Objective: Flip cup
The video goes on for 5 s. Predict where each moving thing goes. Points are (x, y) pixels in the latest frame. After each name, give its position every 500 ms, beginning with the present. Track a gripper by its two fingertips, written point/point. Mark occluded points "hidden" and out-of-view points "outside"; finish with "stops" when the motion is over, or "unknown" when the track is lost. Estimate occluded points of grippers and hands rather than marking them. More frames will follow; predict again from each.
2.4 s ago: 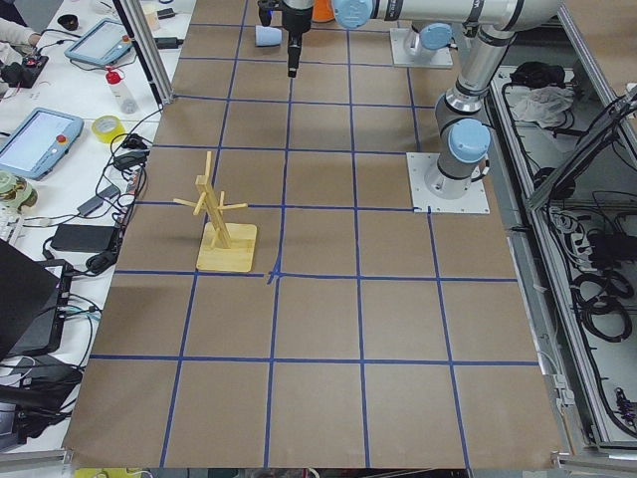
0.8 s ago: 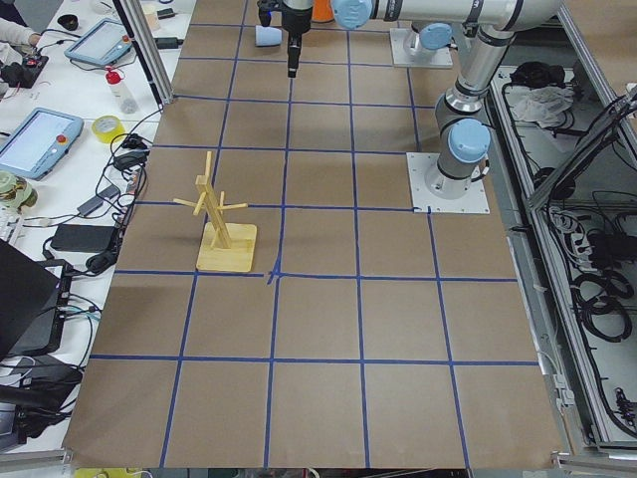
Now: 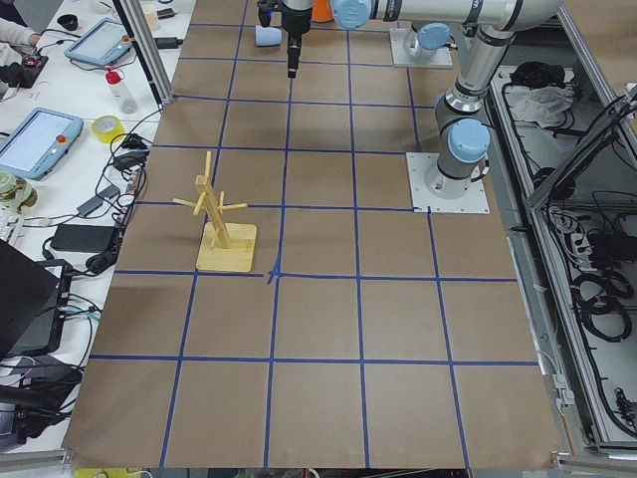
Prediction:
light blue cup: (268, 37) (268, 37) (268, 37) (267, 36) (265, 33) (264, 31) (265, 52) (266, 73) (271, 89) (279, 99) (284, 104)
robot's right gripper: outside (267, 14)/(268, 1) (263, 35)/(263, 22) (267, 43)/(266, 31) (268, 46)/(267, 35) (264, 41)/(263, 31) (264, 51)/(256, 41) (275, 77)/(260, 68) (283, 98)/(265, 93) (289, 103)/(270, 102) (293, 108)/(274, 108)

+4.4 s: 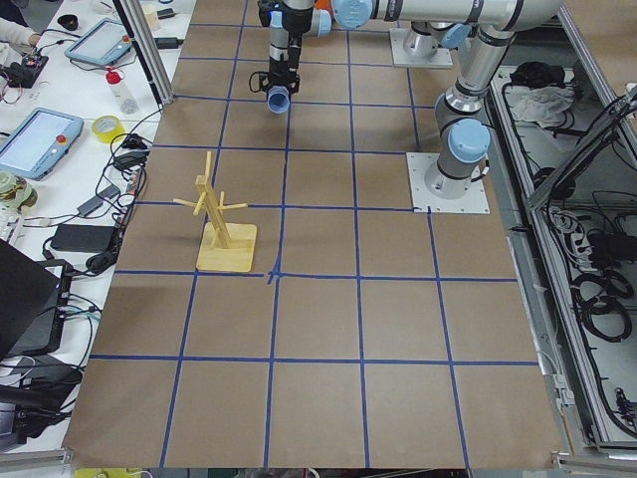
robot's left gripper: (292, 78)/(293, 59) (292, 78)/(293, 59) (292, 78)/(293, 59) (292, 78)/(293, 59) (291, 77)/(292, 57) (288, 79)/(288, 56) (279, 86)/(276, 58) (278, 101)/(274, 73) (279, 110)/(276, 84) stops
robot's right gripper: (288, 102)/(269, 101) (293, 108)/(274, 108) (297, 104)/(274, 104) (295, 87)/(272, 85) (290, 45)/(267, 38) (299, 1)/outside outside outside outside outside outside

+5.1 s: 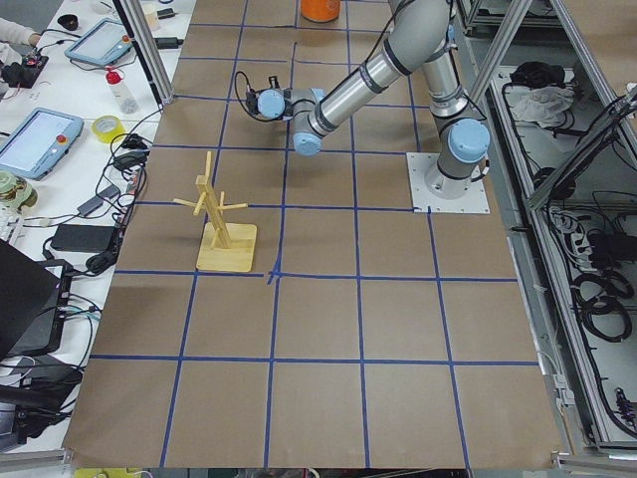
light blue cup: (285, 105) (285, 105) (278, 101) (266, 100) (252, 116) (241, 130) (236, 143) (232, 156) (233, 160) stops
robot's left gripper: (280, 108)/(276, 85) (280, 101)/(277, 89) (277, 95)/(277, 93) (263, 88)/(263, 87) (251, 98)/(251, 97) (239, 122)/(239, 120) (223, 139)/(223, 138) (227, 147)/(227, 146) (232, 152)/(232, 151) (233, 154)/(233, 151) (230, 153)/(231, 138)

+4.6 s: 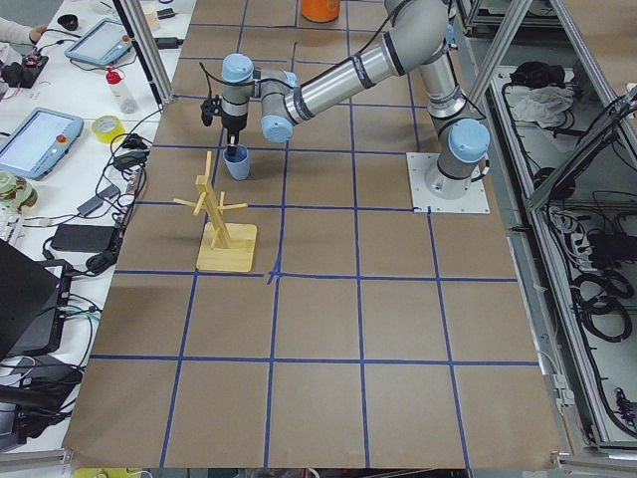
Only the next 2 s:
robot's left gripper: (233, 155)/(233, 151) (230, 150)/(232, 134) (251, 123)/(253, 103) (277, 91)/(280, 72) (294, 68)/(300, 50)

